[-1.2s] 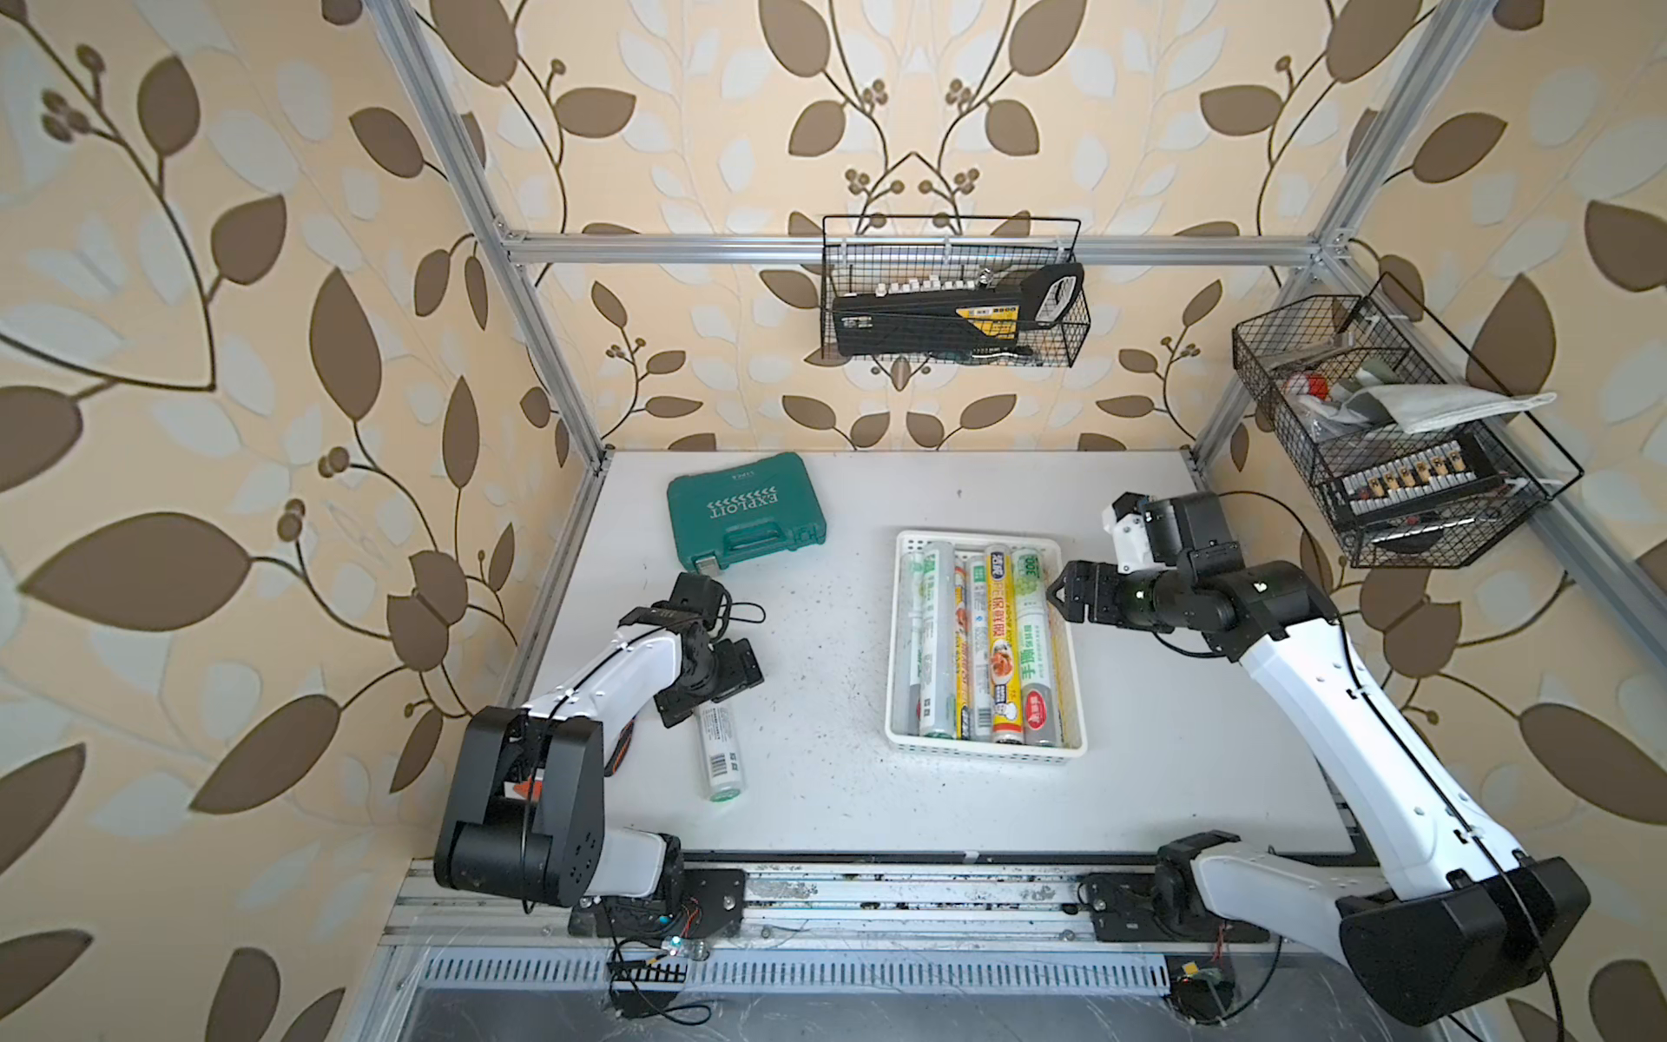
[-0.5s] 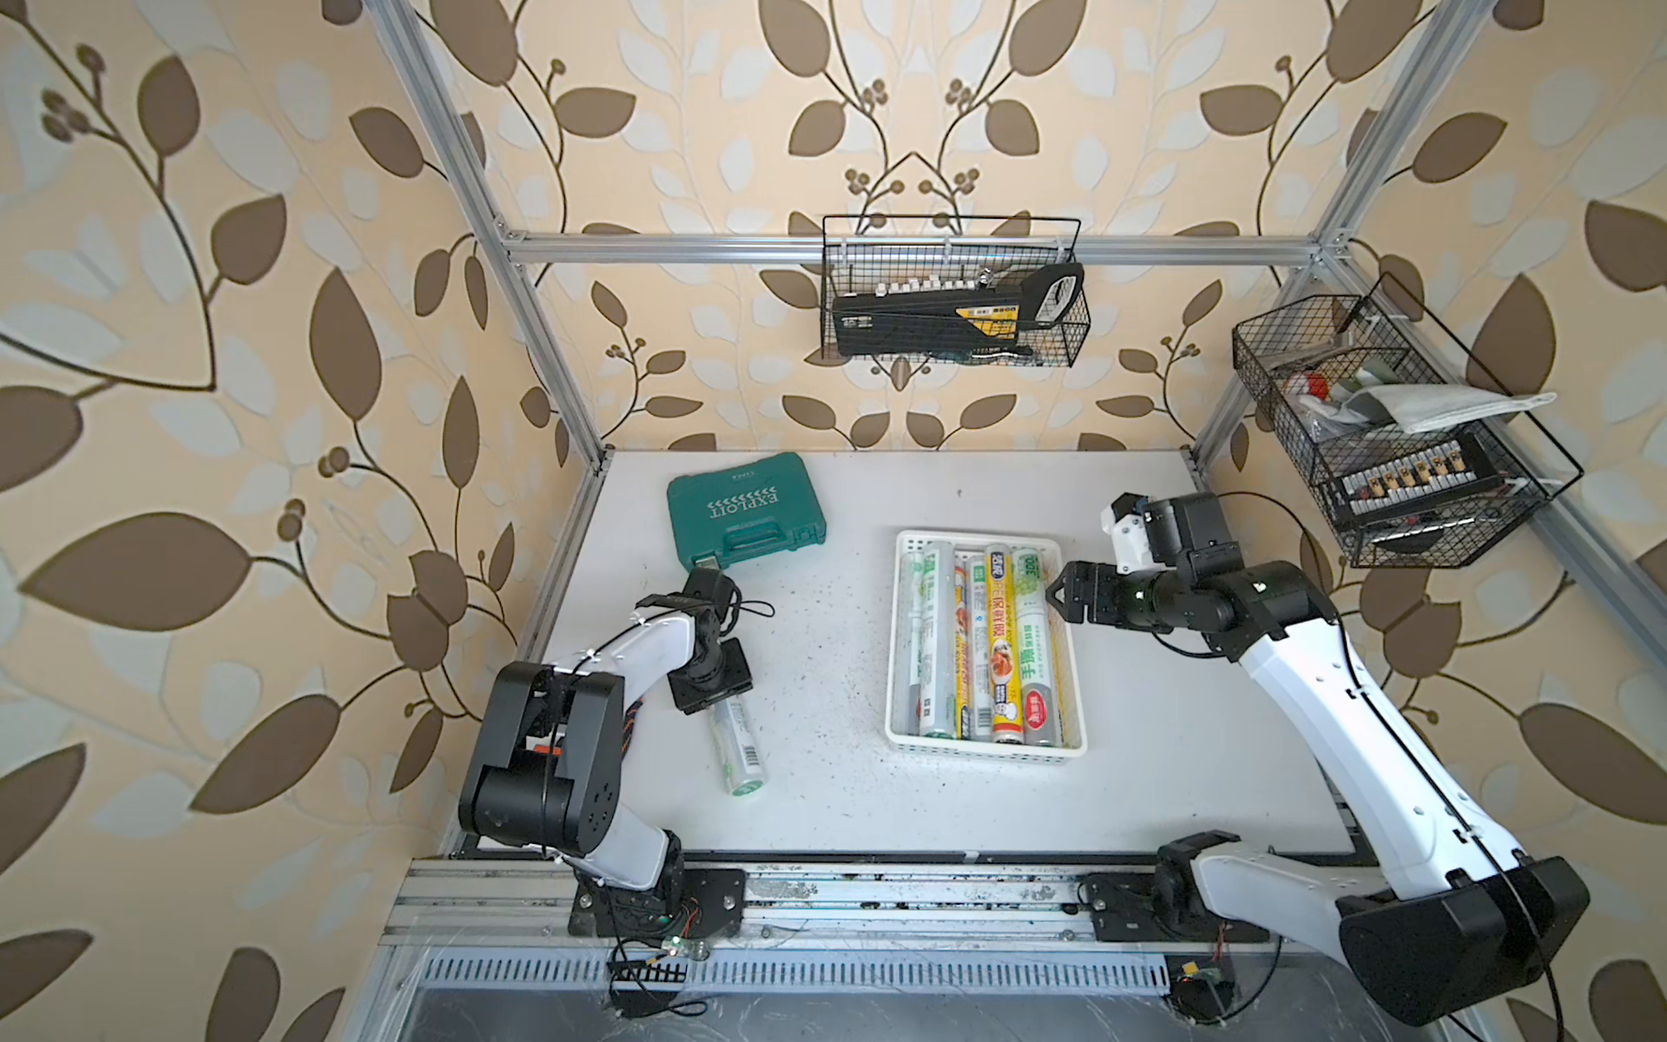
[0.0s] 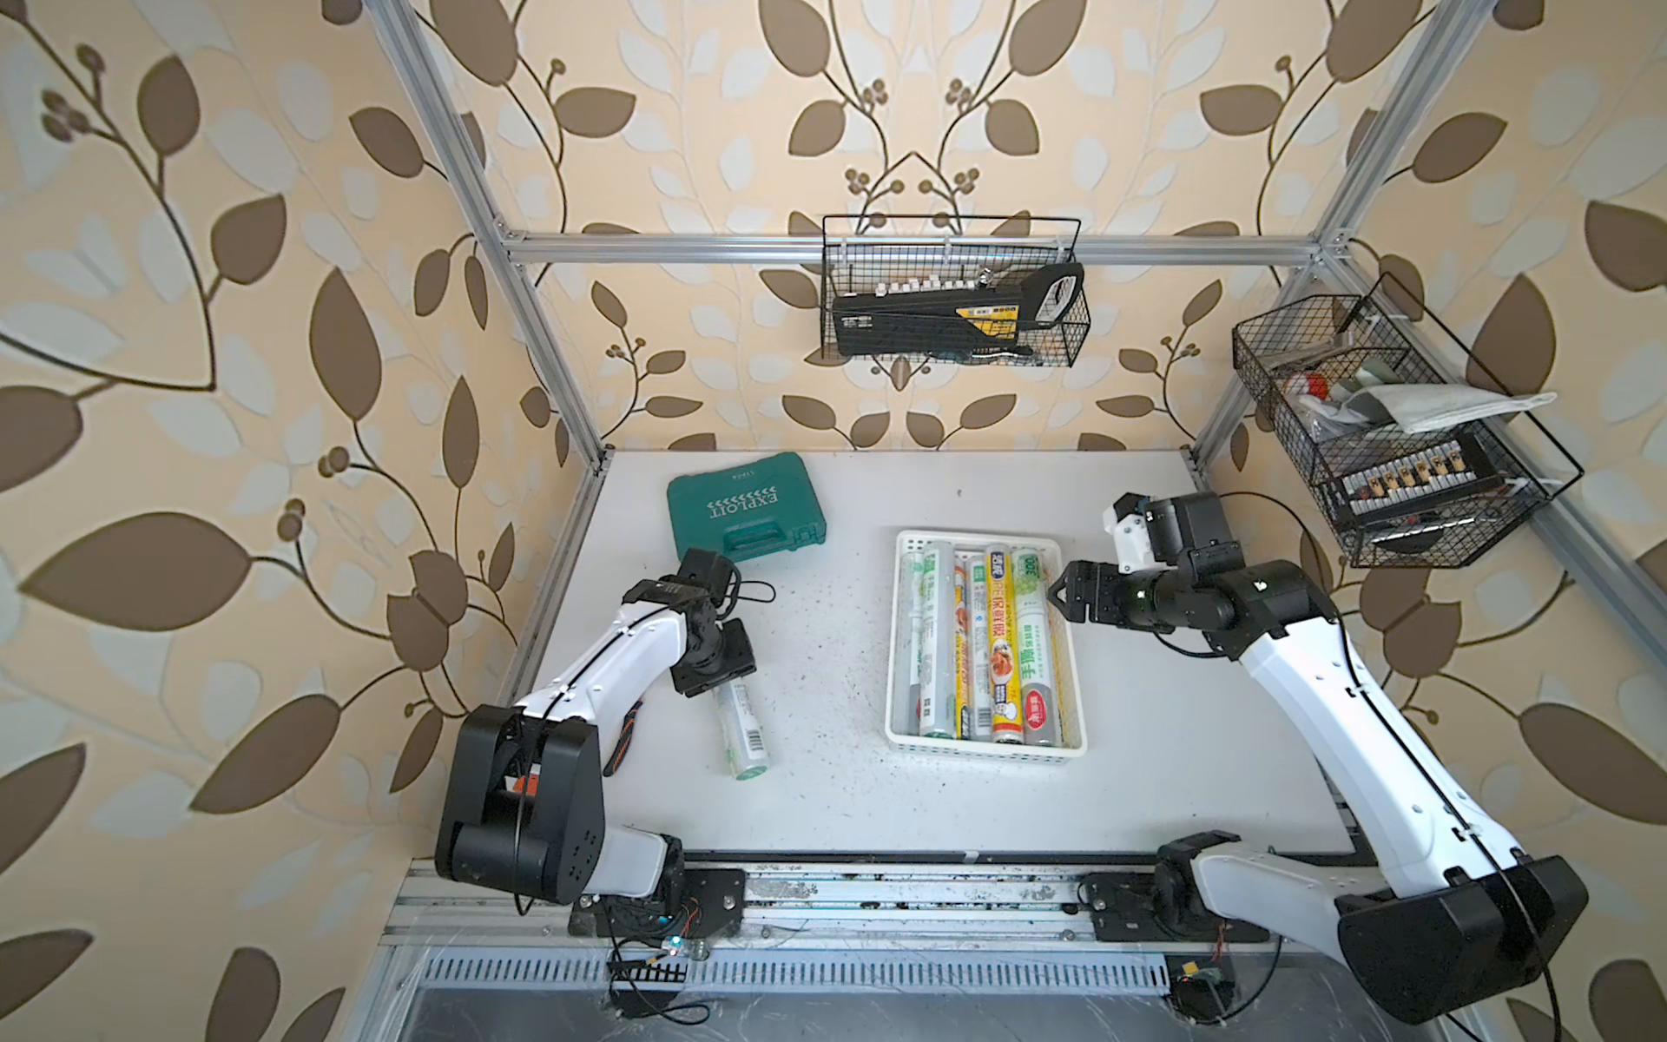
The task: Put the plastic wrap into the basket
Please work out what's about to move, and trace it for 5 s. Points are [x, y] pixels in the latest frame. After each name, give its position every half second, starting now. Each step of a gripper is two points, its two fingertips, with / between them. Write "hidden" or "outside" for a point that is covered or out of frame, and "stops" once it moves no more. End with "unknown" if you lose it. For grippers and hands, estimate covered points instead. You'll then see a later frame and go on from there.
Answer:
white-green plastic wrap roll: [729, 662] [818, 604] [907, 596] [956, 602] [969, 623] [972, 638] stops
robot's left gripper: [715, 682]/[748, 669] [805, 608]/[841, 602] [896, 598]/[933, 597] [949, 609]/[984, 610] [956, 623]/[990, 623] [956, 625]/[1000, 626] [918, 604]/[976, 608] [784, 570]/[857, 574] [624, 606]/[696, 587] [574, 650]/[638, 619] [605, 641]/[667, 616]
robot's right gripper: [1051, 594]/[1108, 603] [1054, 593]/[1111, 603] [1056, 598]/[1112, 607] [1065, 604]/[1123, 613] [1067, 606]/[1124, 616] [1067, 608]/[1124, 618] [1069, 613]/[1128, 624] [1083, 611]/[1146, 624] [1100, 602]/[1167, 612] [1084, 604]/[1149, 609] [1081, 595]/[1146, 599]

